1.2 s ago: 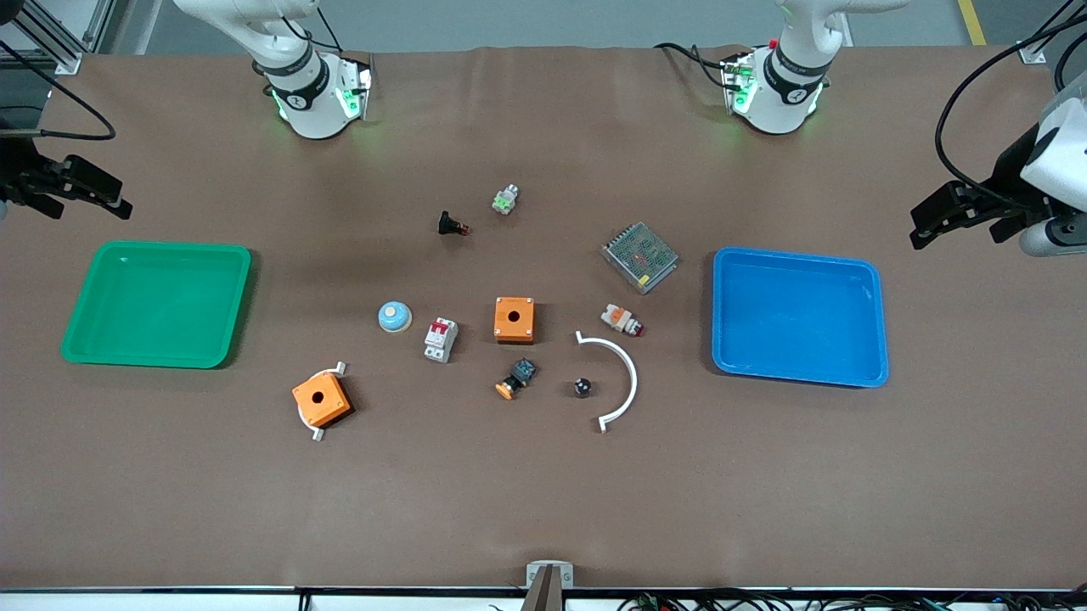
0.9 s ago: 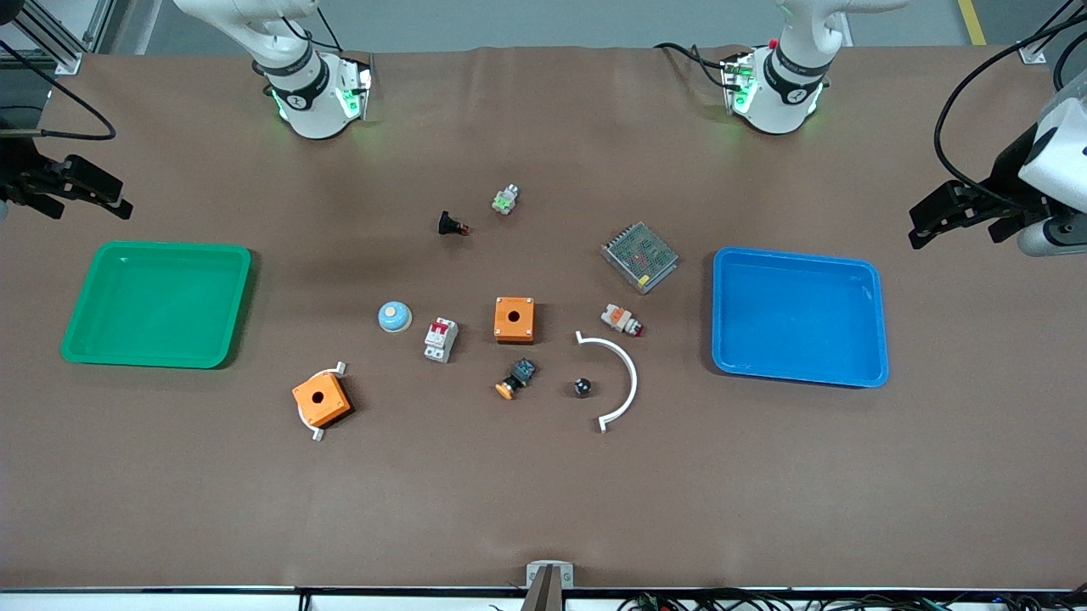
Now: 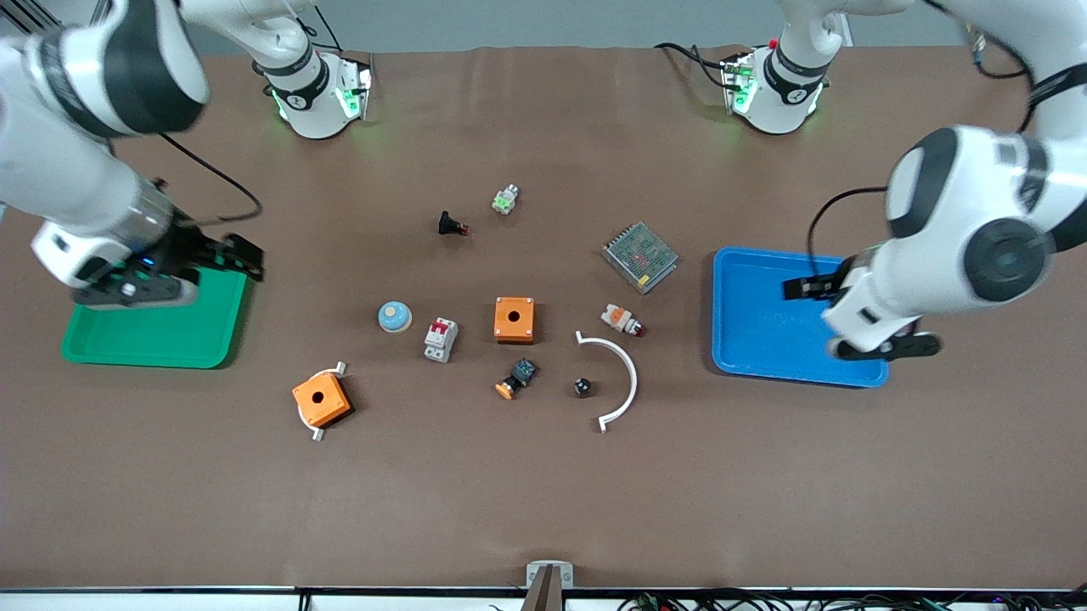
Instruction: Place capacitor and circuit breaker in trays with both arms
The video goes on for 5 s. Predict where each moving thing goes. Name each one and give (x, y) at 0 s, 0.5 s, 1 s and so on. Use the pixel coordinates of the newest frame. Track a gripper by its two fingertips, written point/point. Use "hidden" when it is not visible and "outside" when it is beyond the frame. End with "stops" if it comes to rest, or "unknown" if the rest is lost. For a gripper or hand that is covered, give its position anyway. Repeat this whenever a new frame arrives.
white and red circuit breaker: (440, 339) (440, 339) (440, 339) (440, 339) (440, 339) (433, 342) (384, 341) (303, 335) (231, 334) (160, 333) (124, 327)
robot's left gripper: (796, 291)/(854, 286) (695, 351)/(749, 346) (593, 386)/(641, 374) (559, 391)/(603, 380) (554, 386)/(596, 376) (561, 387)/(596, 379) (574, 394)/(600, 388) (578, 395)/(594, 392) (600, 410)/(615, 405) (712, 392)/(730, 389) (805, 349)/(822, 349)
robot's right gripper: (197, 278)/(256, 274) (330, 317)/(383, 320) (396, 333)/(441, 342) (417, 342)/(455, 351) (424, 343)/(452, 349) (426, 346)/(444, 350) (382, 341)/(403, 346) (290, 343)/(313, 344) (197, 352)/(220, 349) (134, 351)/(156, 343) (106, 339)/(126, 328)

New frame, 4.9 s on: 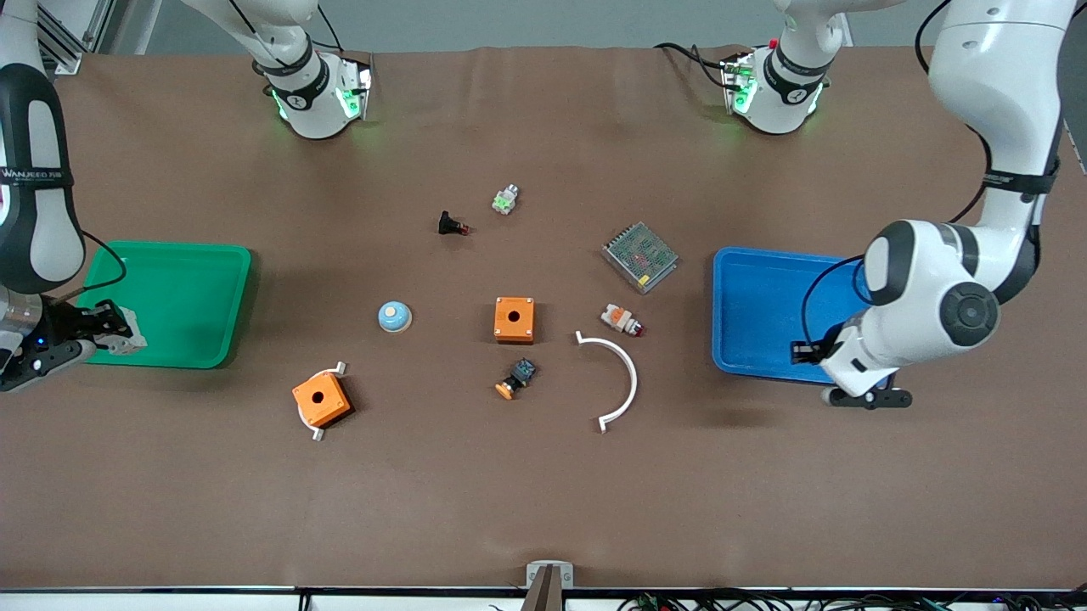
white and red circuit breaker: (124, 329) (122, 320) (142, 311) (151, 307) (160, 304) (166, 302) stops
robot's left gripper: (794, 360)/(811, 360) (800, 329)/(815, 328) (791, 324)/(808, 324) (786, 328)/(820, 328) (800, 355)/(849, 354) (874, 358)/(936, 352) (916, 325)/(986, 319) (959, 270)/(1039, 268) (957, 266)/(1031, 264) (920, 264)/(994, 264) (932, 261)/(1007, 260)
robot's right gripper: (107, 343)/(128, 332) (107, 330)/(126, 319) (128, 318)/(146, 308) (130, 313)/(148, 303) (148, 308)/(166, 300) (153, 309)/(171, 302) (153, 312)/(176, 302) (140, 321)/(183, 301) (147, 330)/(196, 315) (149, 308)/(207, 305) (94, 258)/(160, 257)

